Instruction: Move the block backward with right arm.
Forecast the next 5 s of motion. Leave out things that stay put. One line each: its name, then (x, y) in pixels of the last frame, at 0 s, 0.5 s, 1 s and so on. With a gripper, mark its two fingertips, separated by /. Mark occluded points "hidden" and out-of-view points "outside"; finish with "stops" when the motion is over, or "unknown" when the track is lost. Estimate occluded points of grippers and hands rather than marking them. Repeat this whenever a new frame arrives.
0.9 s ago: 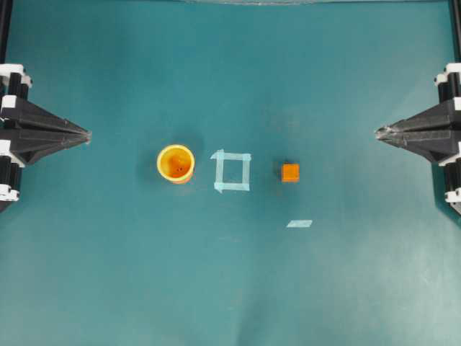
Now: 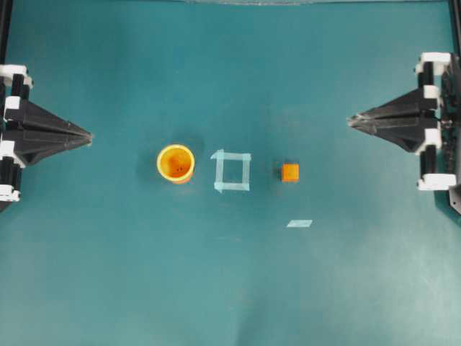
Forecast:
orange block: (290, 172) (290, 172) (290, 172) (290, 172) (290, 172) (288, 170) (287, 145) (287, 116) hidden hidden hidden
robot's left gripper: (88, 127)/(87, 135) (88, 127)/(87, 136) (89, 128)/(88, 136) (90, 136)/(89, 144) stops
robot's right gripper: (357, 134)/(357, 115) (319, 158)/(319, 109) (290, 179)/(290, 132) (285, 190)/(284, 146) (286, 193)/(285, 151) (284, 188)/(284, 156) (286, 174)/(286, 138) (278, 130)/(283, 93) (287, 38)/(301, 5) outside outside

